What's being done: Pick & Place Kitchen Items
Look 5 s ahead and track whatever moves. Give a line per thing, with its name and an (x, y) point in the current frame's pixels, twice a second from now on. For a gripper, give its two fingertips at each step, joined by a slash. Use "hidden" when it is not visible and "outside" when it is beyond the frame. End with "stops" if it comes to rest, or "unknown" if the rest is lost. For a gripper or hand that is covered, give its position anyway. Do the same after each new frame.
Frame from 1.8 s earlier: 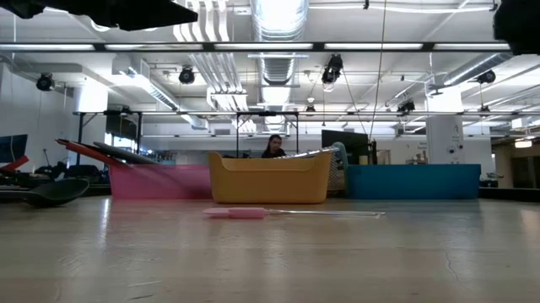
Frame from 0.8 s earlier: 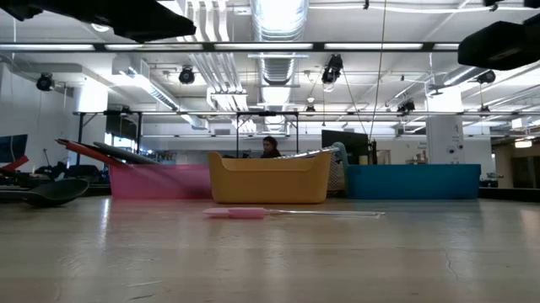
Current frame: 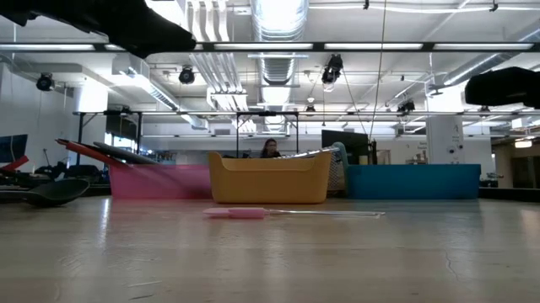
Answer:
gray-handled knife: hidden hidden hidden hidden (492, 67) (451, 39) (417, 20) (393, 13) (388, 12) stops
robot's left gripper: (195, 42)/(191, 35) (196, 47)/(192, 40) (196, 47)/(192, 40) (196, 46)/(192, 38) (201, 56)/(197, 50) (228, 32)/(227, 28) (283, 19)/(287, 17) outside outside outside outside
robot's right gripper: outside outside outside outside (413, 5)/(410, 6) outside outside outside outside outside outside

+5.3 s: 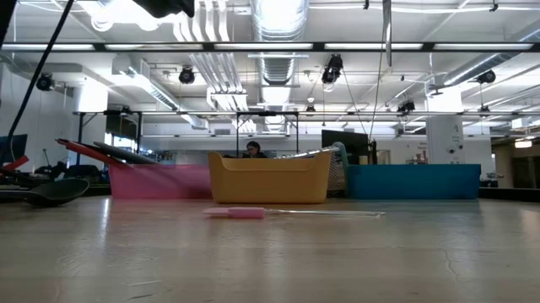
gray-handled knife: (387, 13) (385, 14) (281, 23) (227, 30) (243, 56) (279, 77) (303, 84) (301, 83) (299, 82) (299, 82) (352, 83)
robot's left gripper: outside outside (288, 48)/(286, 47) (254, 2)/outside (238, 69)/(237, 67) (283, 82)/(282, 80) (287, 90)/(286, 88) (291, 88)/(290, 86) (289, 87)/(287, 85) (300, 90)/(290, 78) (282, 65)/(276, 57)
robot's right gripper: outside outside outside outside outside outside/(377, 12) (401, 40)/(390, 53) (379, 65)/(373, 74) (370, 71)/(369, 73) (372, 73)/(371, 75) (386, 90)/(384, 91)

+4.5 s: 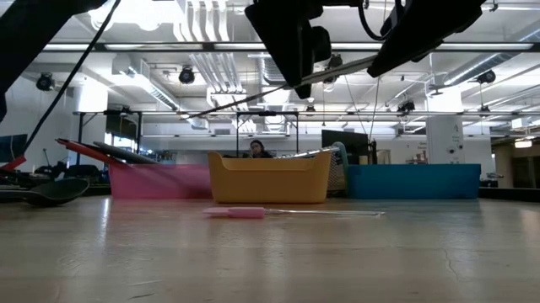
gray-handled knife: (299, 82) (352, 83) (405, 83) (441, 90) (448, 101) (435, 105) (426, 120) (420, 130) (418, 149) hidden hidden
robot's left gripper: (300, 90)/(290, 78) (282, 65)/(276, 57) (253, 5)/outside outside outside outside (195, 9)/outside stops
robot's right gripper: (372, 73)/(371, 75) (386, 90)/(384, 91) (429, 84)/(428, 85) (453, 91)/(453, 92) (464, 103)/(464, 103) (461, 105)/(463, 105) (443, 119)/(445, 119) (433, 127)/(434, 127) (435, 147)/(436, 147) (433, 160)/(434, 160) (443, 187)/(444, 186)

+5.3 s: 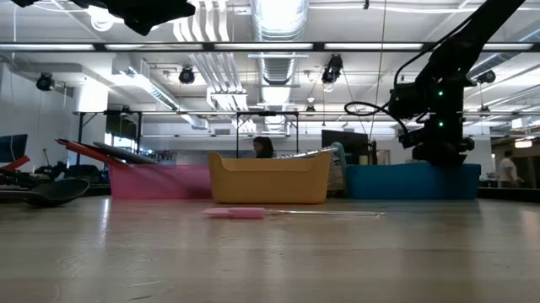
black serving spoon: (38, 194) (38, 194) (38, 194) (38, 194) (38, 194) (38, 194) (38, 194) (38, 194) (38, 194) (42, 192) (59, 182)
robot's left gripper: (195, 9)/outside (196, 5)/outside (233, 13)/(229, 6) (264, 29)/(261, 23) (191, 28)/(175, 19) (95, 71)/(85, 64) (45, 87)/(25, 90) outside outside/(4, 152) outside/(15, 175) outside
robot's right gripper: (445, 192)/(447, 191) (434, 179)/(441, 176) (418, 124)/(424, 125) (418, 84)/(420, 86) (419, 70)/(419, 70) (419, 69)/(419, 69) (419, 69)/(419, 69) (419, 69)/(419, 69) (415, 77)/(415, 77) stops

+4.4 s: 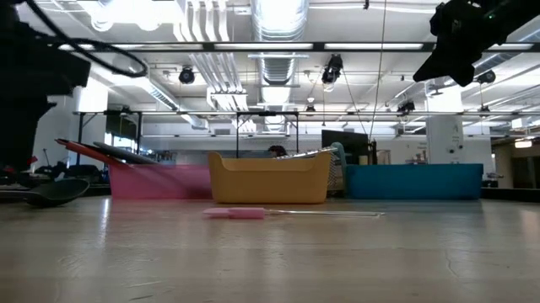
black serving spoon: (38, 194) (56, 184) (73, 174) (91, 165) (117, 106) (144, 46) (152, 43) (147, 77) (143, 111) (130, 136) (120, 146)
robot's left gripper: (6, 159)/(21, 164) outside outside (40, 178)/(43, 176) (144, 66)/(144, 63) (181, 16)/(183, 14) (156, 52)/(157, 53) (156, 91)/(157, 93) (158, 130)/(158, 132) (147, 154)/(147, 155) (139, 158)/(139, 163)

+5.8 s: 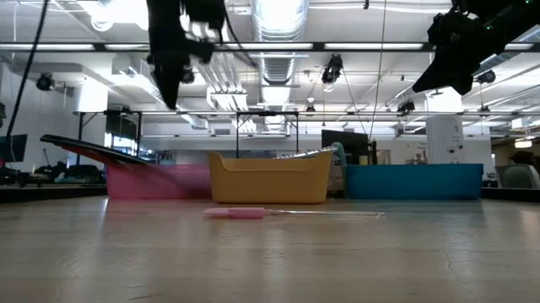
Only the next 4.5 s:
pink spatula with clear handle: (287, 213) (287, 213) (287, 213) (287, 213) (287, 213) (287, 213) (291, 213) (295, 213) (293, 213) (293, 161)
robot's left gripper: (170, 108)/(172, 110) (207, 36)/(209, 24) (217, 17)/outside (212, 78)/(201, 65) (227, 138)/(214, 140) (243, 166)/(220, 172) (243, 192)/(222, 199) (241, 225)/(223, 232) (220, 236)/(219, 236) (226, 153)/(226, 153)

